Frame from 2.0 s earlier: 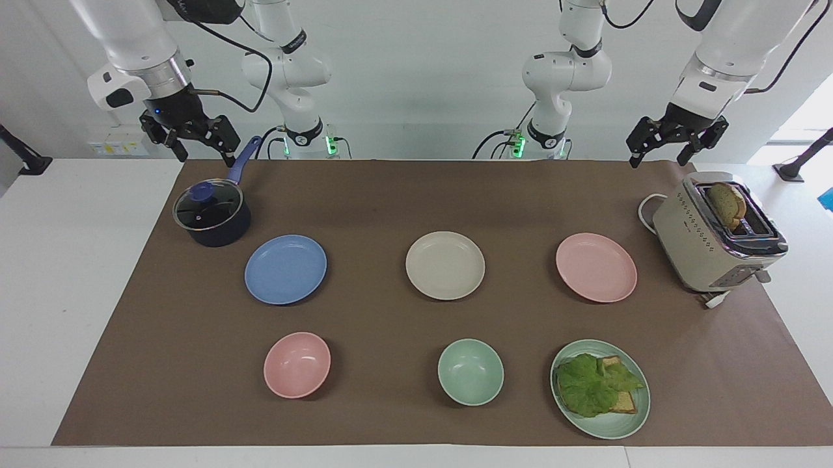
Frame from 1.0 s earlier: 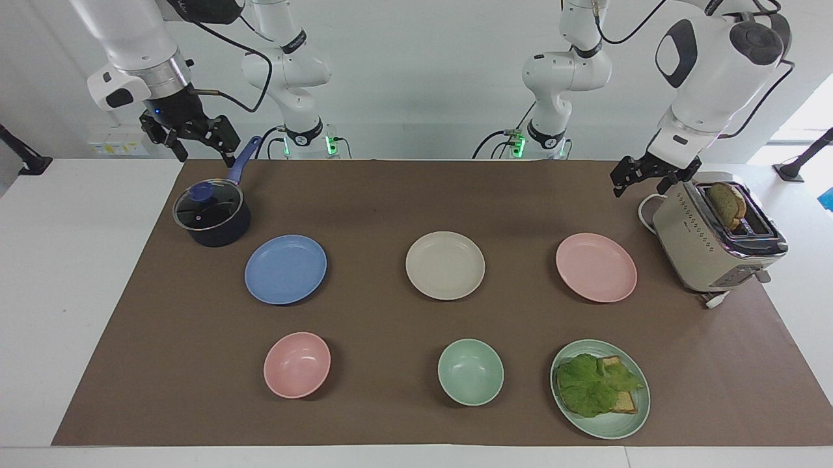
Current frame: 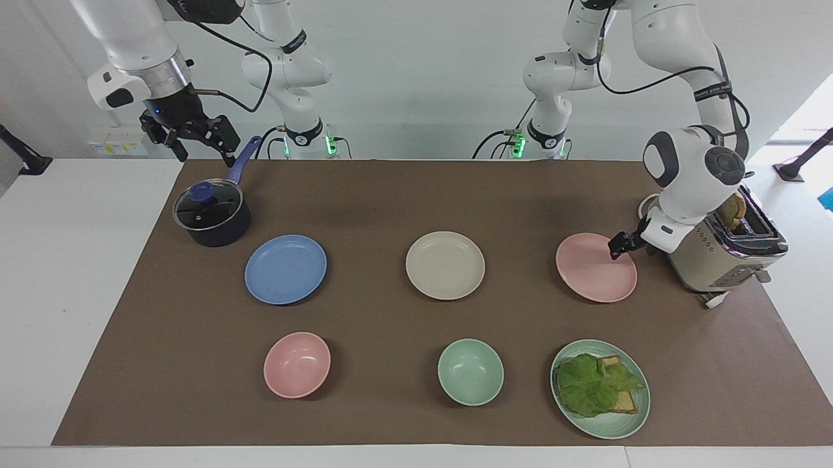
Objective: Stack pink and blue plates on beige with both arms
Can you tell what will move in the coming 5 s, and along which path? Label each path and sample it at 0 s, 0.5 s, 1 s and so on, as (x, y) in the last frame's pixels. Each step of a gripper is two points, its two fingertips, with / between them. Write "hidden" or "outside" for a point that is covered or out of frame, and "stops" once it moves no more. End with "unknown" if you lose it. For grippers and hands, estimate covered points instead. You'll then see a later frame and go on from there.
pink plate: (596, 268) (596, 268) (595, 266) (589, 261) (575, 247) (534, 243) (481, 249) (451, 253) (446, 256) (446, 261) (446, 264)
robot's left gripper: (617, 257)/(650, 252) (619, 261)/(651, 256) (617, 260)/(637, 257) (625, 256)/(628, 255) (618, 237)/(619, 237) (568, 234)/(569, 233) (513, 240)/(515, 240) (483, 241)/(484, 240) (478, 245)/(480, 245) (475, 247)/(483, 246) (469, 249)/(498, 243)

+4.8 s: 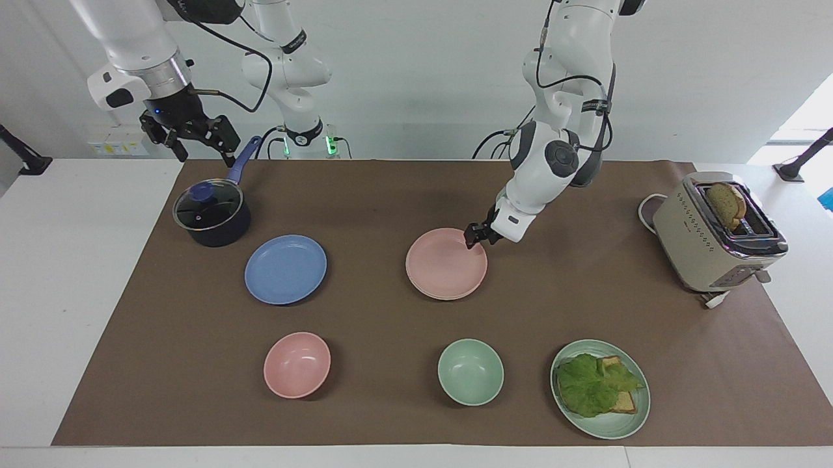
blue plate: (285, 269) (285, 269) (285, 269) (285, 269) (285, 269) (285, 269) (285, 269) (285, 269) (283, 272) (284, 266) (309, 250)
robot's left gripper: (470, 249)/(490, 244) (497, 255)/(528, 249) (574, 240)/(609, 237) (612, 216)/(652, 215) (629, 190)/(672, 188) stops
robot's right gripper: (186, 158)/(230, 163) (186, 158)/(230, 163) (186, 158)/(230, 163) (185, 158)/(230, 163) (173, 172)/(218, 175) (190, 241)/(229, 242) (210, 274)/(246, 276) (221, 277)/(254, 277) (241, 278)/(247, 278) (235, 267)/(237, 266) (262, 246)/(264, 246)

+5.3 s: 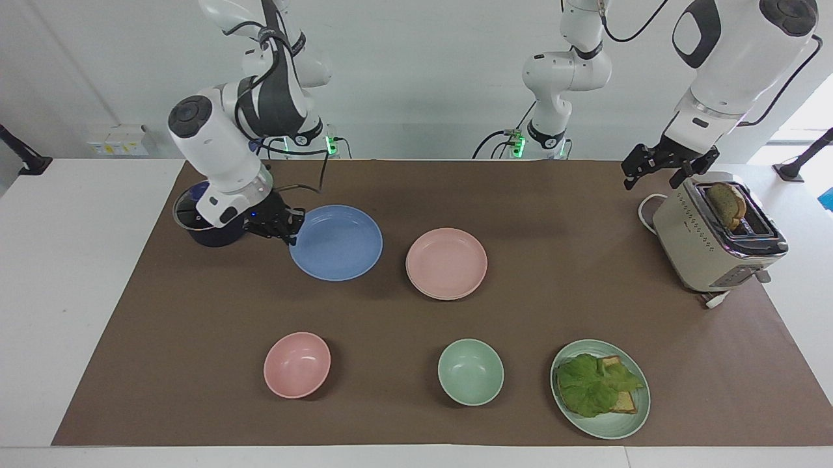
blue plate: (336, 243) (391, 238) (424, 238) (451, 244) (448, 252) (444, 258) stops
robot's right gripper: (292, 242)/(294, 242) (345, 233)/(347, 233) (394, 229)/(396, 229) (412, 239)/(414, 239) (409, 247)/(410, 247) (404, 254)/(406, 254) (405, 256)/(406, 256) (392, 258)/(416, 256) (335, 257)/(373, 257) (301, 229)/(341, 232) (267, 186)/(309, 190)

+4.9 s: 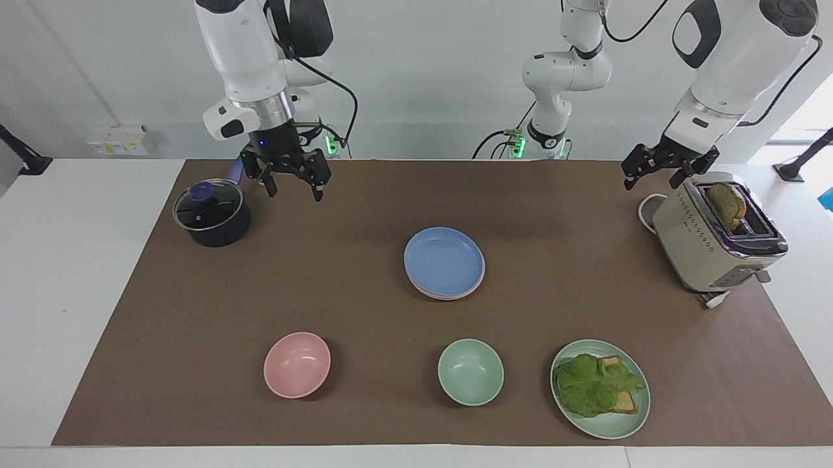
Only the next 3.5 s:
robot's right gripper: (275, 194)/(317, 198) (234, 162)/(276, 170) (185, 151)/(230, 157) stops

